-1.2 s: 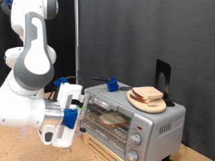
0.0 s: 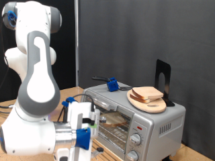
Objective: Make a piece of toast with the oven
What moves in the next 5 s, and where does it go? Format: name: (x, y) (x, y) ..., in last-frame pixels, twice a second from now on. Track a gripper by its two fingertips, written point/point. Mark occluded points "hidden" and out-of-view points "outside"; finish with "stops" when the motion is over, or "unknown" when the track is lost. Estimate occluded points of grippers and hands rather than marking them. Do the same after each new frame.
gripper: (102, 148)/(105, 123) outside/(112, 137) (108, 153)/(111, 131) outside/(113, 141) outside/(117, 152) outside/(122, 153) outside/(127, 149) outside/(131, 149) outside/(131, 152) (130, 158)/(130, 155) (130, 158)/(130, 155)

